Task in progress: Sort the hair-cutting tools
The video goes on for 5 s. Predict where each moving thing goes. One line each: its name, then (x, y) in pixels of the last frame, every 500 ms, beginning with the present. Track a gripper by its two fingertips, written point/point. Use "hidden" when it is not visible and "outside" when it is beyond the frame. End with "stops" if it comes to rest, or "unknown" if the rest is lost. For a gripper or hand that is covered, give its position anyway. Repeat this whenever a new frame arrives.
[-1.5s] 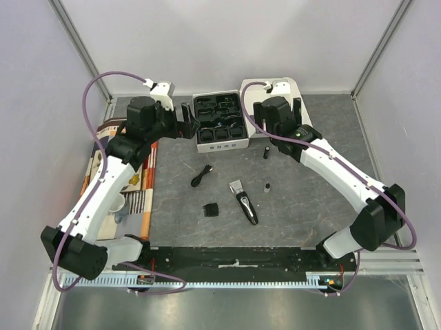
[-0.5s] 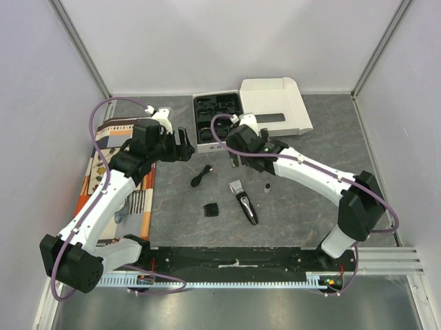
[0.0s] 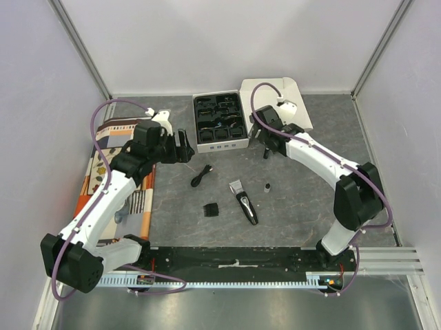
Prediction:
white box with black tray and open lid: (249, 114) (248, 113) (247, 112) (246, 111) (245, 110) (245, 112) (235, 125) (223, 138) (210, 142) stops
black and silver hair clipper: (244, 202) (244, 202) (244, 202) (244, 202) (244, 202) (244, 202) (248, 207) (253, 212) stops
coiled black cable: (201, 176) (201, 176) (201, 176) (201, 176) (201, 176) (201, 176) (200, 182) (199, 189) (195, 198) stops
robot's left gripper: (174, 151)/(193, 152) (175, 153)/(194, 153) (176, 153)/(194, 153) (176, 153)/(194, 153) (178, 156)/(196, 156) (180, 155)/(198, 156) (182, 155)/(199, 157) (184, 155)/(201, 157) stops
robot's right gripper: (257, 133)/(277, 142) (261, 125)/(276, 139) (263, 127)/(269, 132) (266, 130)/(266, 130) (267, 129)/(267, 129) (268, 130)/(268, 130) (268, 129)/(268, 129) (262, 134)/(262, 134) (242, 130)/(249, 124) (244, 126)/(254, 121) (260, 125)/(260, 125)

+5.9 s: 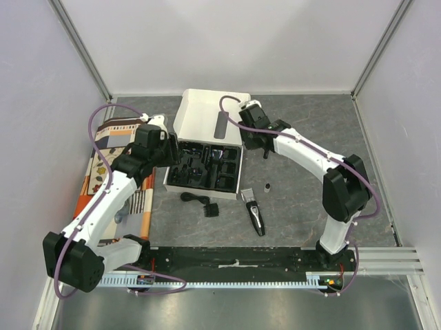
white box with black tray and open lid: (208, 143) (208, 143) (208, 143) (209, 142) (213, 139) (217, 136) stops
black and silver hair clipper: (253, 212) (253, 212) (253, 212) (255, 211) (256, 211) (258, 211) (258, 211) (258, 211) (260, 212) (251, 193) (239, 164)
small oil bottle with black cap: (267, 188) (267, 188) (267, 188) (267, 188) (271, 187) (275, 185) hidden hidden (277, 185) hidden (277, 185)
robot's left gripper: (169, 156)/(182, 155) (168, 157)/(181, 156) (168, 158)/(181, 156) (169, 158)/(182, 157) (170, 158)/(183, 157) (171, 158)/(184, 157) (169, 158)/(189, 156) stops
robot's right gripper: (246, 145)/(256, 143) (236, 166)/(245, 165) (239, 166)/(240, 166) (246, 161)/(246, 161) (257, 146)/(257, 146) (252, 149)/(262, 146) (257, 185)/(272, 184) (251, 205)/(267, 205) (256, 209)/(265, 210) (245, 196)/(255, 195) (234, 152)/(243, 149)

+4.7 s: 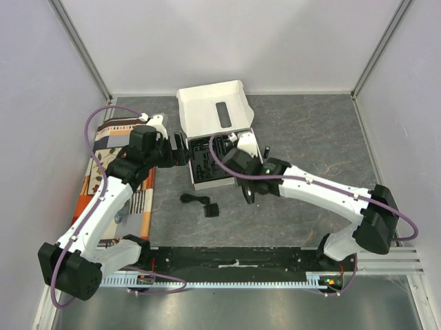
black and silver hair clipper: (245, 179) (235, 153) (234, 153) stops
robot's right gripper: (240, 176)/(249, 173) (230, 149)/(239, 146) (229, 149)/(237, 147) (228, 151)/(236, 149) (226, 151)/(238, 148) (230, 142)/(232, 141) (231, 145)/(231, 145) (233, 149)/(233, 149) (239, 143)/(252, 142) (267, 171)/(281, 171) (274, 180)/(286, 185)

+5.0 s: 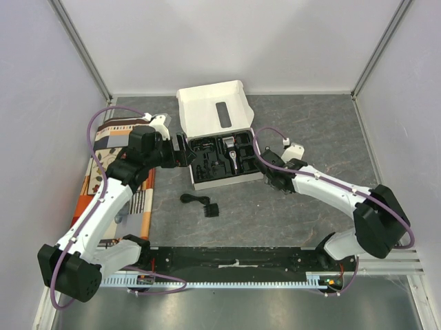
robot's left gripper: (177, 156)/(196, 155) (178, 156)/(196, 156) (178, 156)/(196, 156) (178, 156)/(196, 156) (178, 156)/(196, 156) (168, 156)/(187, 153) (151, 161)/(172, 156) (150, 166)/(170, 162) stops
robot's right gripper: (274, 180)/(286, 185) (277, 184)/(286, 189) (276, 183)/(285, 188) (279, 184)/(283, 185) (275, 179)/(279, 180) (237, 165)/(241, 165) (206, 172)/(210, 171) (198, 175)/(202, 174) stops

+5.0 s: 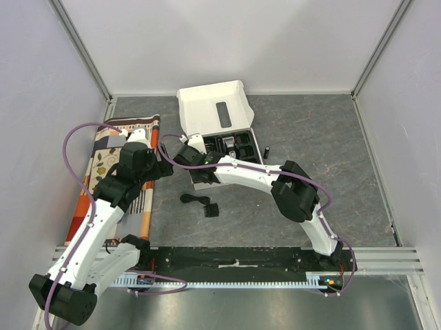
robot's right gripper: (199, 174)/(202, 173) (197, 174)/(204, 172) (195, 173)/(203, 170) (196, 167)/(196, 167) (198, 164)/(198, 164) (196, 167)/(196, 167) (202, 153)/(207, 152) (266, 161)/(274, 160) (271, 158)/(284, 159) (265, 156)/(277, 156) (265, 150)/(271, 150)

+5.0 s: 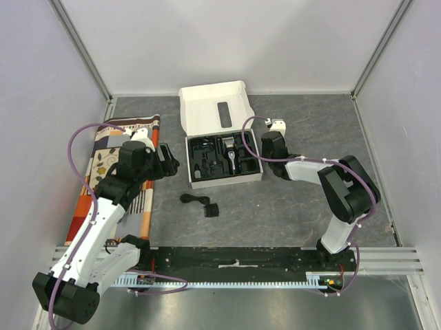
robot's right gripper: (265, 150)/(270, 150) (266, 141)/(270, 141) (242, 110)/(246, 110) (216, 140)/(219, 139) (215, 148)/(219, 147) (216, 146)/(219, 145) (218, 143)/(221, 142) (217, 144)/(221, 143) (215, 145)/(223, 144) (215, 144)/(223, 142) (218, 136)/(218, 136)

